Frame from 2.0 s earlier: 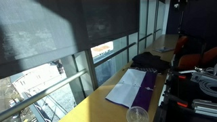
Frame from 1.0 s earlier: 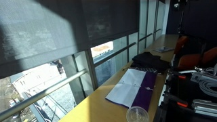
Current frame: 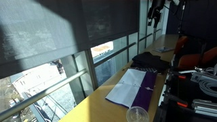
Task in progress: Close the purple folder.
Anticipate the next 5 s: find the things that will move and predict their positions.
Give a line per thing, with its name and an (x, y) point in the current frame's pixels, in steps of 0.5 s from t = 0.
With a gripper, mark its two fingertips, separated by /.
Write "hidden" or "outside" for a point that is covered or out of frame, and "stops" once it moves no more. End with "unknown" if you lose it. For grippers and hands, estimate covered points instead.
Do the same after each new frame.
gripper: (155, 28)/(150, 26) (146, 43)/(141, 42) (142, 56)/(137, 56) (140, 63)/(135, 63) (137, 66)/(132, 67) (136, 68)/(132, 69) (137, 68)/(132, 68) (136, 69)/(132, 70) (134, 71)/(131, 71) (132, 71)/(131, 71) (130, 68)/(130, 68)

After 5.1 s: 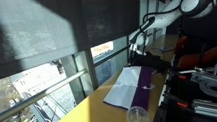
purple folder with white pages: (131, 88) (136, 75) (142, 65) (144, 67) (141, 62) (137, 65) (136, 67) (135, 70) (136, 75) (136, 80) (136, 81)
gripper: (130, 67)/(130, 67) (130, 53)/(130, 53) (130, 47)/(130, 47) (132, 50)/(132, 50) (128, 44)/(128, 44) (124, 50)/(124, 50) (121, 55)/(121, 55) (122, 55)/(122, 55) (123, 55)/(123, 57) (125, 53)/(125, 57) (145, 50)/(144, 52)

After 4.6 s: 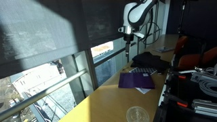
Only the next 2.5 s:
gripper: (127, 53)/(127, 57) (150, 50)/(149, 51) (161, 47)/(162, 48) (157, 41)/(159, 43) (160, 27)/(163, 28) (163, 23)/(165, 24)

